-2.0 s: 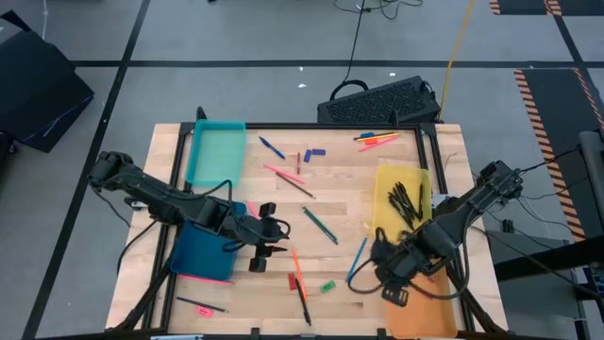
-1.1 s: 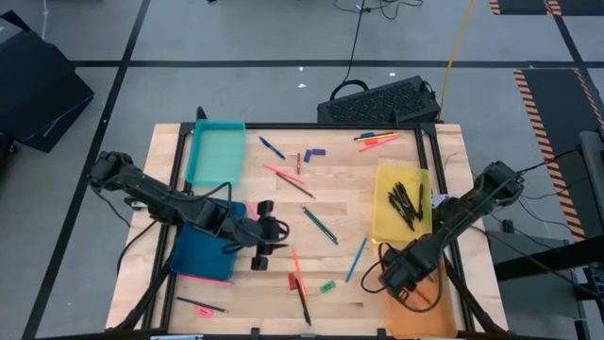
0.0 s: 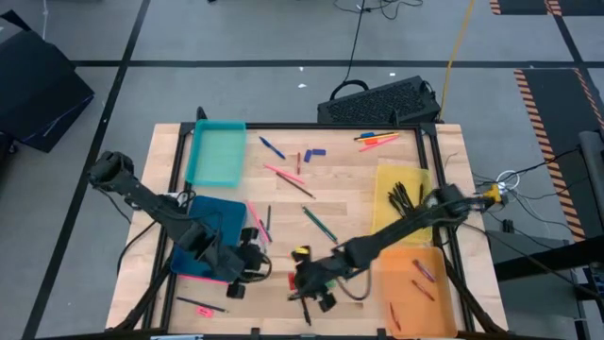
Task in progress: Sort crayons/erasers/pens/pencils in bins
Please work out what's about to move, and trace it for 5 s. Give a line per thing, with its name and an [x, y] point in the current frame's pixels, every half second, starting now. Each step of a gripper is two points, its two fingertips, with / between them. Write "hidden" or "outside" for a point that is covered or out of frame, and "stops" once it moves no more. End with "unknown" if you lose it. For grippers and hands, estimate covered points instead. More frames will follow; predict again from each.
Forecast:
green eraser: [327, 286] hidden hidden hidden hidden hidden [320, 230] [307, 226] hidden hidden hidden
red crayon: [394, 316] [398, 314] [404, 312] [408, 310] stops
robot's left gripper: [268, 265]/[265, 276] [257, 267]/[255, 278] [259, 262]/[258, 273] [261, 262]/[260, 274] [262, 260]/[262, 272] [266, 255]/[265, 266] [276, 233]/[275, 244] [286, 222]/[287, 238] [299, 205]/[302, 216] [299, 199]/[302, 205] [301, 196]/[302, 198]
robot's right gripper: [296, 294]/[291, 283] [329, 292]/[321, 281] [342, 307]/[333, 297] [343, 292]/[334, 288] [340, 296]/[336, 294] [329, 292]/[326, 289] [317, 233]/[316, 229] [306, 225]/[305, 222] [302, 215]/[301, 212] [299, 203]/[299, 199] [298, 200]/[298, 196]

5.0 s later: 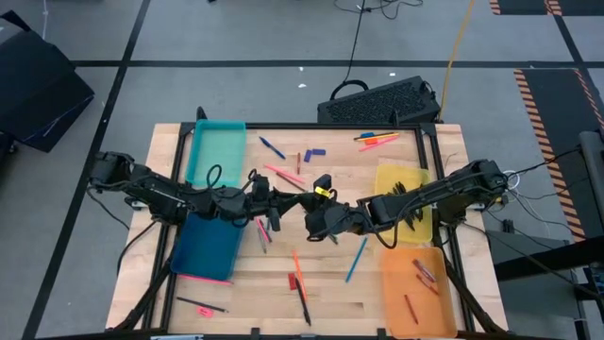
green eraser: hidden [290, 179] hidden hidden hidden hidden hidden hidden hidden hidden [223, 159]
robot's left gripper: [301, 196]/[302, 198] [288, 179]/[288, 180] [228, 144]/[229, 144] [216, 142]/[217, 142] [219, 149]/[224, 150] [212, 143]/[222, 146] [239, 159]/[246, 166] [271, 163]/[277, 174] [281, 170]/[286, 183] [279, 174]/[284, 187] [282, 177]/[287, 190]
robot's right gripper: [298, 200]/[298, 196] [300, 215]/[301, 202] [306, 221]/[308, 203] [308, 228]/[310, 209] [312, 241]/[312, 223] [311, 229]/[311, 212] [320, 201]/[323, 185] [326, 178]/[327, 161] [323, 156]/[326, 142] [316, 155]/[318, 142] [322, 159]/[322, 149]

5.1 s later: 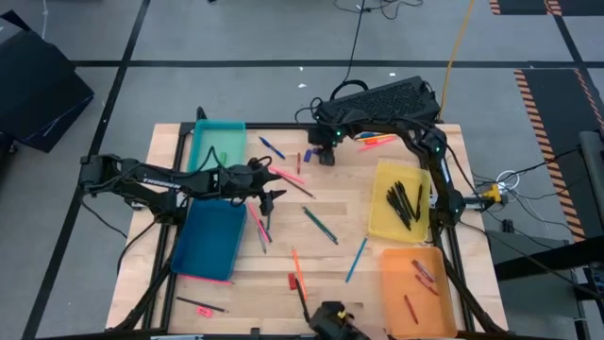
robot's left gripper: [282, 178]/[287, 191] [275, 182]/[281, 192] [281, 172]/[286, 176] [284, 166]/[287, 170] [286, 164]/[286, 165] [250, 136]/[251, 137] [220, 146]/[221, 146] [216, 150]/[222, 151] [214, 147]/[224, 148] [220, 147]/[230, 149] [229, 149]/[239, 151]
robot's right gripper: [323, 160]/[323, 152] [325, 161]/[324, 159] [304, 163]/[303, 161] [288, 167]/[287, 165] [287, 167]/[286, 163] [294, 180]/[293, 164] [301, 184]/[302, 166] [305, 177]/[308, 160] [307, 171]/[305, 156] [310, 165]/[303, 154] [319, 163]/[315, 156]

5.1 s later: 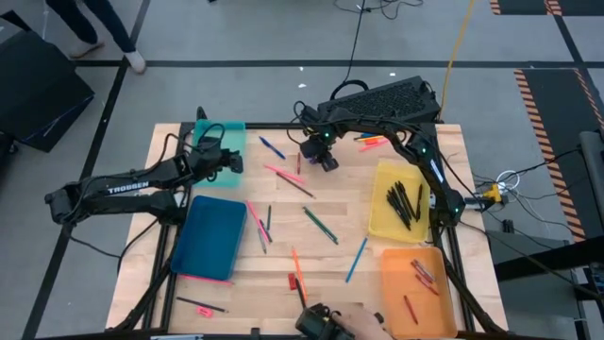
dark blue eraser: hidden hidden hidden hidden [276, 161] [276, 159] hidden hidden hidden [240, 147] [240, 147]
robot's left gripper: [231, 150]/[240, 152] [235, 150]/[243, 153] [247, 160]/[254, 163] [268, 160]/[273, 165] [273, 158]/[276, 164] [274, 157]/[275, 157] [230, 129]/[231, 129] [231, 138]/[232, 138] [234, 142]/[239, 143] [222, 172]/[230, 179] [228, 261]/[226, 272]
robot's right gripper: [321, 162]/[318, 156] [319, 159]/[317, 155] [302, 158]/[301, 155] [279, 164]/[278, 162] [277, 162]/[276, 159] [274, 163]/[273, 159] [283, 186]/[280, 170] [280, 188]/[279, 172] [286, 196]/[284, 178] [288, 215]/[284, 197] [285, 252]/[286, 232]

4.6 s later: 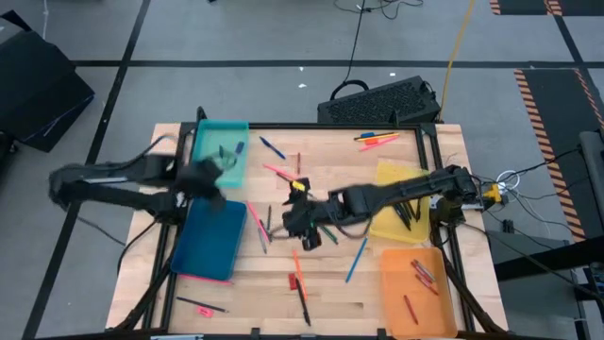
pink eraser: [204, 311] [204, 311] [204, 311] [204, 311] hidden hidden hidden hidden [282, 274] stops
black pencil: [202, 305] [202, 305] [202, 305] [202, 305] [203, 297] [205, 288] stops
robot's left gripper: [220, 190]/[226, 198] [227, 276]/[224, 289] outside [206, 325]/[202, 337] [210, 308]/[207, 319] [207, 313]/[205, 321] [210, 318]/[208, 321] [243, 299]/[242, 301] [277, 229]/[277, 229] [274, 229]/[274, 232] [259, 223]/[259, 226]
robot's right gripper: [287, 222]/[283, 204] [287, 259]/[288, 239] [289, 270]/[293, 249] [290, 271]/[294, 252] [290, 273]/[294, 253] [290, 275]/[294, 256] [292, 280]/[295, 260] [286, 288]/[286, 268] [280, 252]/[282, 235] [293, 266]/[286, 250] [284, 281]/[273, 269]

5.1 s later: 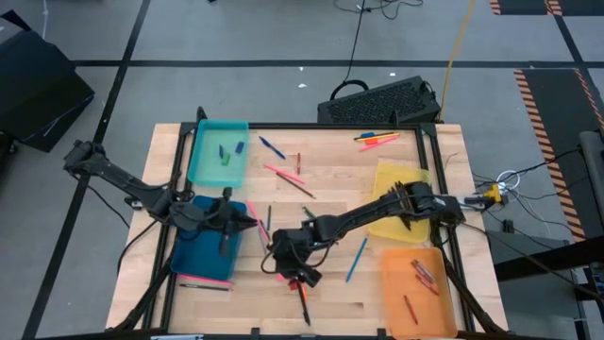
pink eraser: [281, 273] [281, 273] [281, 272] [279, 271] hidden [277, 209] hidden [257, 163] hidden hidden hidden
robot's left gripper: [258, 223]/[258, 225] [257, 222]/[257, 225] [257, 221]/[257, 223] [258, 216]/[258, 219] [260, 205]/[262, 217] [272, 195]/[273, 207] [274, 194]/[275, 203] [273, 185]/[273, 186] [228, 144]/[229, 144] [221, 143]/[222, 143] [226, 142]/[228, 143]
robot's right gripper: [287, 284]/[275, 273] [282, 278]/[273, 270] [284, 272]/[279, 267] [280, 268]/[277, 265] [275, 226]/[273, 223] [273, 203]/[272, 200] [271, 201]/[270, 198] [268, 213]/[267, 203] [282, 237]/[282, 221] [292, 268]/[286, 253] [291, 271]/[284, 257]

